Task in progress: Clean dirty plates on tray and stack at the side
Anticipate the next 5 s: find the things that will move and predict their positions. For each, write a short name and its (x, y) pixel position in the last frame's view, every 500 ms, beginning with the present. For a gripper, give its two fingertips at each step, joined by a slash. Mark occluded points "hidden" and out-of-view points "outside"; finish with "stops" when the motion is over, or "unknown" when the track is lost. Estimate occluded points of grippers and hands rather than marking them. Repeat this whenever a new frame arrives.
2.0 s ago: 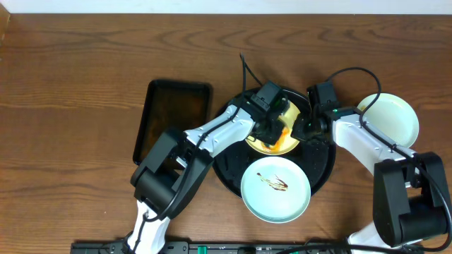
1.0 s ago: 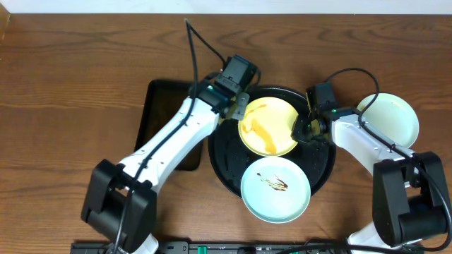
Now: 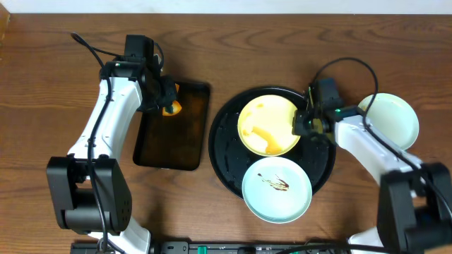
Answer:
yellow plate: (269, 126) (290, 108) (284, 106) (286, 106) (305, 100) (354, 102) (380, 109) (380, 114) (381, 119) stops
light blue plate: (277, 190) (277, 190) (277, 190) (277, 190) (277, 190) (277, 190) (277, 190) (277, 190) (277, 190) (277, 186) (276, 163)
robot's right gripper: (301, 124)/(301, 124) (324, 98)/(324, 98) (309, 91)/(309, 91) (306, 90)/(306, 90) (326, 92)/(326, 92) (399, 105)/(399, 105) (421, 131)/(421, 131) (395, 116)/(409, 127) (322, 140)/(336, 147) (302, 180)/(314, 184) (304, 165)/(304, 165)

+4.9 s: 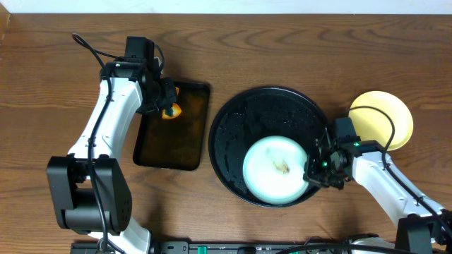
orange and green sponge: (170, 103) (172, 104) (179, 114) (182, 118) (183, 116) (183, 115) (179, 97) (173, 75) (172, 80) (178, 119) (188, 118)
light blue plate: (277, 170) (271, 135) (268, 144) (267, 147) stops
robot's left gripper: (167, 104)/(169, 104) (170, 105)/(172, 104) (179, 107)/(181, 107) (171, 132)/(173, 132) (182, 128)/(183, 128) (184, 125)/(185, 125) (174, 101)/(176, 101) (167, 72)/(168, 72) (165, 80)/(166, 80) (175, 123)/(176, 122) (180, 116)/(182, 116)
robot's right gripper: (306, 176)/(306, 176) (302, 141)/(302, 141) (298, 151)/(298, 151) stops

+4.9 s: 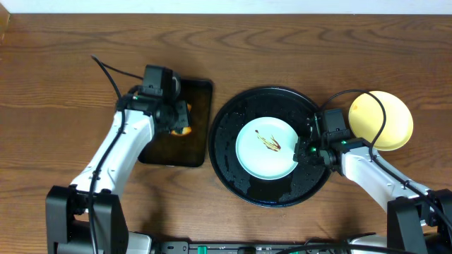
orange and green sponge: (181, 120) (217, 111) (262, 133) (281, 148) (268, 140) (249, 143) (259, 149) (280, 163) (252, 137) (250, 147) (242, 131)
robot's left gripper: (178, 120)/(180, 119) (216, 111)/(217, 112) (265, 135)/(266, 135) (280, 149)/(281, 149) (265, 139)/(266, 140) (241, 141)/(242, 141) (257, 148)/(258, 148) (277, 163)/(278, 163) (246, 136)/(247, 136) (248, 148)/(249, 148) (238, 128)/(240, 128)

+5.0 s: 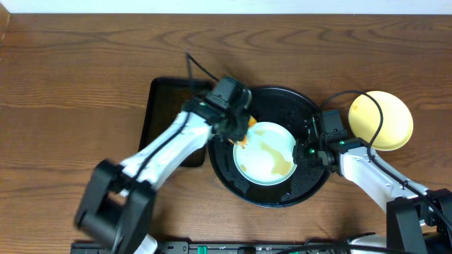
orange and green sponge: (242, 131) (225, 123) (253, 142) (278, 163) (269, 155) (251, 140) (233, 124) (211, 122) (189, 120) (184, 120) (184, 120)
light blue plate: (265, 153) (265, 153) (266, 153) (266, 153) (266, 151) (265, 151) (263, 152) (264, 152) (265, 152) (273, 136) (288, 126)
robot's left gripper: (238, 128)/(240, 128) (214, 120)/(215, 120) (252, 142)/(253, 142) (281, 164)/(282, 164) (271, 160)/(273, 160) (240, 135)/(242, 135) (224, 115)/(225, 115) (190, 117)/(191, 117) (178, 119)/(179, 119) stops
robot's right gripper: (295, 154)/(298, 155) (296, 155)/(297, 155) (296, 155)/(296, 155) (296, 155)/(296, 155) (296, 155)/(296, 155) (295, 155)/(295, 155) (294, 155)/(294, 155) (294, 156)/(297, 157) (296, 157)/(296, 157) (305, 134)/(305, 134) (321, 121)/(321, 121)

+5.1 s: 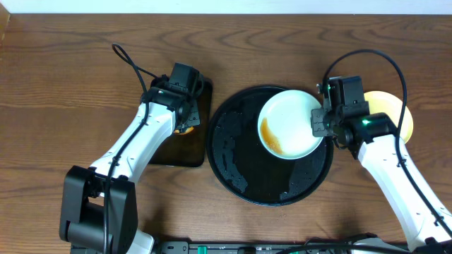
orange and green sponge: (184, 120) (184, 120) (184, 120) (184, 120) (184, 120) (184, 120) (184, 120) (184, 118) (184, 113) (169, 121) (169, 121)
light blue plate: (291, 124) (298, 119) (295, 113) (301, 107) (302, 104) (312, 103) (356, 108) (384, 114) (380, 119) stops
robot's left gripper: (179, 119)/(180, 119) (179, 119)/(180, 119) (179, 119)/(180, 119) (179, 119)/(180, 119) (179, 119)/(180, 119) (179, 119)/(180, 119) (179, 119)/(180, 119) (179, 119)/(180, 119) (179, 110)/(180, 110) (161, 117)/(181, 115) (153, 112)/(181, 110)
robot's right gripper: (324, 116)/(324, 116) (324, 103)/(324, 103) (310, 101)/(310, 101) (316, 94)/(316, 94) (319, 93)/(319, 93) (354, 94)/(354, 94) (425, 115)/(425, 115) (414, 121)/(421, 127) (370, 115)/(381, 122) (351, 117)/(364, 123) (317, 111)/(349, 112)

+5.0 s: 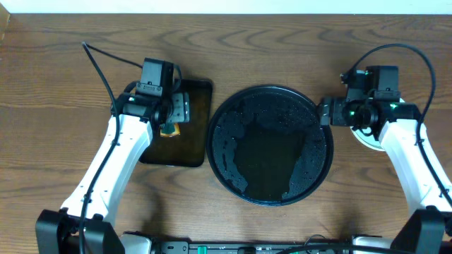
robot's left gripper: (153, 112)/(181, 110) (148, 134)/(176, 130) (143, 149)/(172, 146) (143, 149)/(172, 146) (143, 149)/(172, 146) (143, 149)/(173, 147) (143, 149)/(173, 147) (143, 149)/(173, 147) (143, 149)/(173, 147) (131, 158)/(160, 153) (130, 152)/(156, 147)
robot's right gripper: (317, 111)/(349, 112) (328, 123)/(365, 124) (338, 154)/(378, 156) (336, 165)/(376, 168) (342, 155)/(385, 155) (346, 137)/(393, 135) (329, 146)/(369, 142) stops

